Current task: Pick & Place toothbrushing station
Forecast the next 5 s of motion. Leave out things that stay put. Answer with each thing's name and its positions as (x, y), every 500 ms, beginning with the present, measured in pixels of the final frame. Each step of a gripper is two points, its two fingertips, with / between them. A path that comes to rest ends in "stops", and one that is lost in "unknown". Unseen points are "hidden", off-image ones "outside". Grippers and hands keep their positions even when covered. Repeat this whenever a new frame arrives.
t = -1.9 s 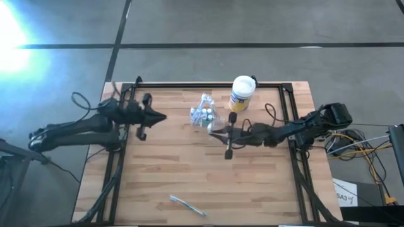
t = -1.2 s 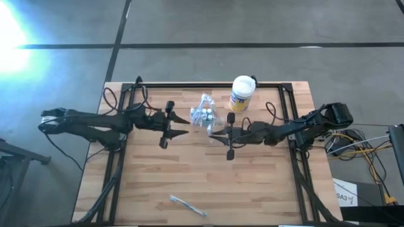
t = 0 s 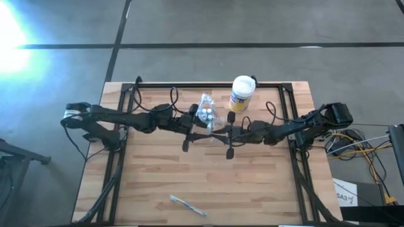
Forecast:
wrapped toothbrush: (210, 133) (210, 133) (201, 132) (178, 129) (161, 127) (152, 125) (152, 125) (154, 127) (156, 128) (152, 116) (178, 111)
robot's left gripper: (211, 126)/(210, 134) (212, 130)/(211, 131) (209, 131)/(209, 132) (180, 129)/(180, 130) (160, 125)/(160, 126) (153, 123)/(153, 124) (152, 125)/(152, 126) (154, 126)/(154, 127) (156, 128)/(156, 129) (155, 117)/(155, 118) (181, 107)/(182, 108)
robot's right gripper: (209, 134)/(209, 133) (209, 133)/(209, 133) (209, 136)/(210, 130) (214, 138)/(214, 131) (232, 137)/(232, 136) (252, 131)/(252, 131) (253, 130)/(253, 130) (254, 128)/(254, 128) stops

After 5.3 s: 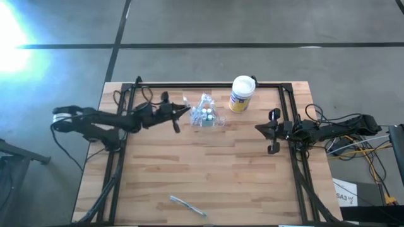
robot's left gripper: (189, 105)/(189, 106) (196, 108)/(197, 109) (198, 112)/(198, 113) (196, 114)/(196, 115) (193, 110)/(195, 117) (175, 112)/(176, 121) (154, 122)/(154, 123) (157, 128)/(157, 128) stops
robot's right gripper: (255, 127)/(255, 126) (255, 127)/(255, 127) (255, 127)/(255, 127) (255, 127)/(255, 127) (254, 127)/(254, 127) (254, 127)/(254, 127) (254, 127)/(254, 127) (252, 128)/(252, 128) (253, 127)/(253, 127) (239, 128)/(239, 128) (211, 145)/(211, 145)

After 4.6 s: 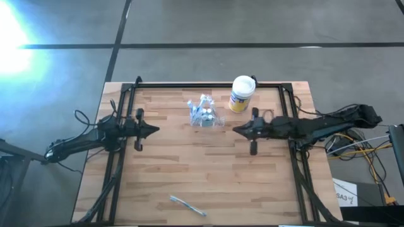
wrapped toothbrush: (187, 206) (187, 206) (187, 206) (187, 206) (187, 206) (188, 206) (188, 195) (184, 181) (200, 168) (221, 156) (242, 143)
robot's right gripper: (234, 130)/(234, 130) (206, 152)/(206, 152) (184, 192)/(185, 187) (183, 206)/(187, 198) (189, 210)/(192, 201) (193, 212)/(195, 203) (194, 191)/(196, 183) (194, 181)/(194, 181) (190, 172)/(190, 171) (212, 149)/(212, 148) (238, 140)/(238, 139)

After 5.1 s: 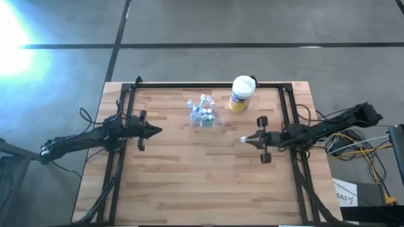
wrapped toothbrush: (246, 141) (258, 131) (255, 131) (249, 131) (239, 131) (228, 129) (224, 130) (223, 130) (223, 130) (217, 130) (190, 125)
robot's left gripper: (162, 131)/(162, 131) (162, 128)/(162, 128) (161, 123)/(161, 124) (169, 117)/(169, 119) (199, 112)/(198, 123) (217, 117)/(215, 128) (223, 119)/(221, 129) (224, 121)/(222, 131) (224, 124)/(223, 126) (221, 125)/(221, 126) (188, 122)/(188, 123)
robot's right gripper: (242, 140)/(242, 139) (253, 131)/(253, 131) (252, 133)/(252, 132) (247, 133)/(247, 132) (239, 132)/(239, 131) (231, 131)/(230, 130) (225, 131)/(225, 130) (224, 130)/(224, 130) (224, 130)/(224, 129) (225, 133)/(225, 126) (240, 132)/(240, 124)

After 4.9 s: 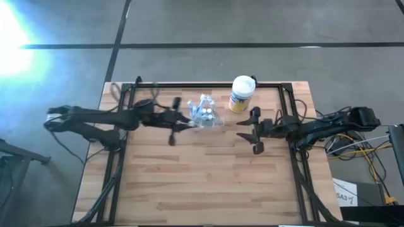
wrapped toothbrush: (195, 125) (167, 124) (157, 122) (155, 119) (158, 115) (173, 113) (189, 112) (194, 114) stops
robot's left gripper: (197, 121)/(197, 123) (167, 121)/(167, 122) (157, 120)/(157, 121) (159, 123)/(159, 124) (159, 114)/(159, 115) (175, 112)/(176, 113) (190, 108)/(190, 109) (195, 111)/(195, 112) (195, 112)/(195, 112) (194, 111)/(195, 114) (192, 107)/(194, 114)
robot's right gripper: (236, 133)/(235, 124) (248, 127)/(248, 126) (253, 128)/(253, 128) stops

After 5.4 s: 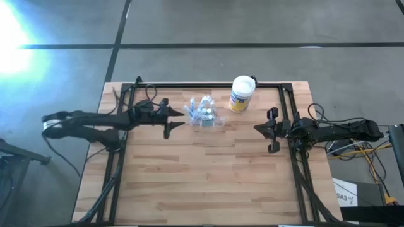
robot's left gripper: (185, 113)/(185, 121) (170, 117)/(170, 125) (162, 126)/(162, 126) (159, 129)/(159, 129) stops

